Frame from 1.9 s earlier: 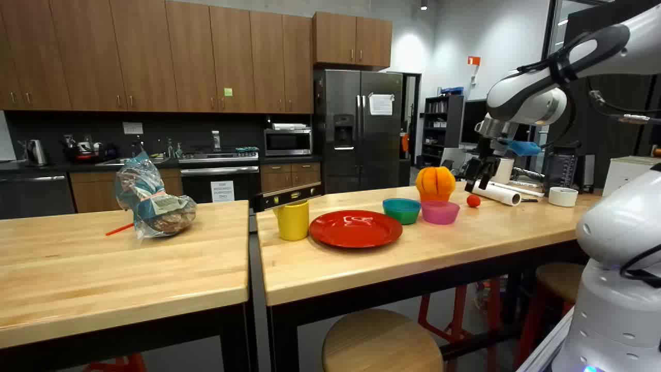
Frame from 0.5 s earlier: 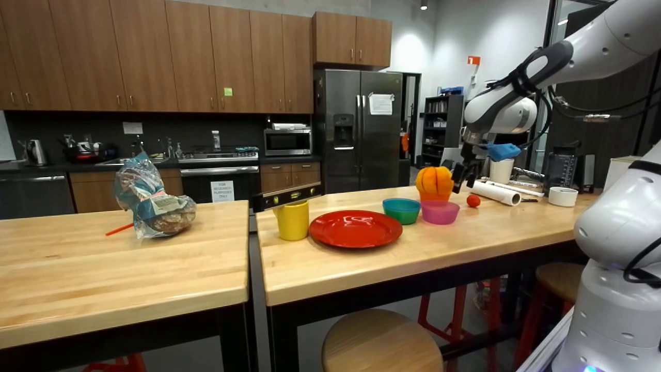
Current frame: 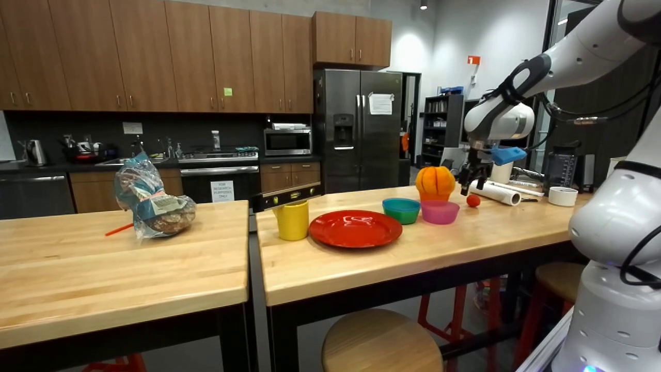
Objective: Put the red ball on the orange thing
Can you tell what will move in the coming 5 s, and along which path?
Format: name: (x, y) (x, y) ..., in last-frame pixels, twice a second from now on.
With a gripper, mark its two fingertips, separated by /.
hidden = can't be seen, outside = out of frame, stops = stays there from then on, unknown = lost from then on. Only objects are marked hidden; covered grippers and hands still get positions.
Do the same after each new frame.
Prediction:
small red ball: (473, 200) (473, 200) (476, 201) (479, 202) (482, 203) (484, 204) (485, 205) (485, 203) (474, 196) (463, 188) (453, 181)
gripper: (479, 190)/(464, 196) (480, 200)/(464, 206) (474, 201)/(467, 203) (474, 201)/(474, 201) (484, 197)/(474, 201) (495, 195)/(477, 201) (496, 201)/(482, 205) (494, 206)/(484, 209) (483, 196)/(474, 199) (469, 189)/(460, 191) (455, 183)/(448, 185)

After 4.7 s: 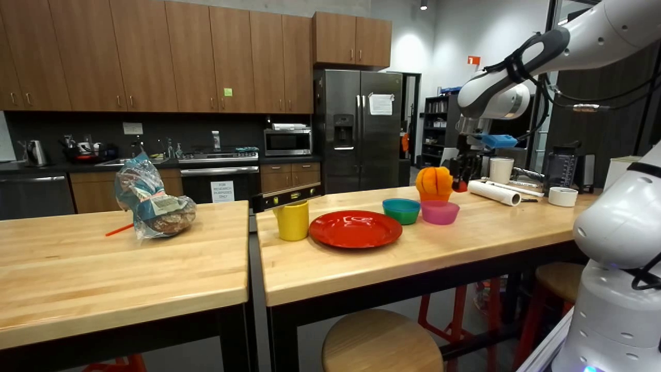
small red ball: (460, 186) (450, 178) (441, 170) (436, 165) stops
gripper: (463, 188)/(456, 189) (452, 179)/(446, 181) (444, 166)/(437, 169) (436, 165)/(430, 167) (440, 161)/(433, 164) (441, 166)/(435, 168) stops

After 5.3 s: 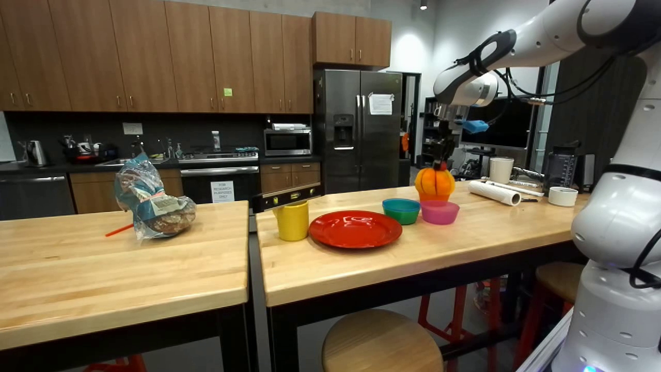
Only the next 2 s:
gripper: (443, 168)/(437, 170) (445, 165)/(436, 169) (446, 161)/(437, 164) (449, 157)/(438, 160) (456, 148)/(442, 150)

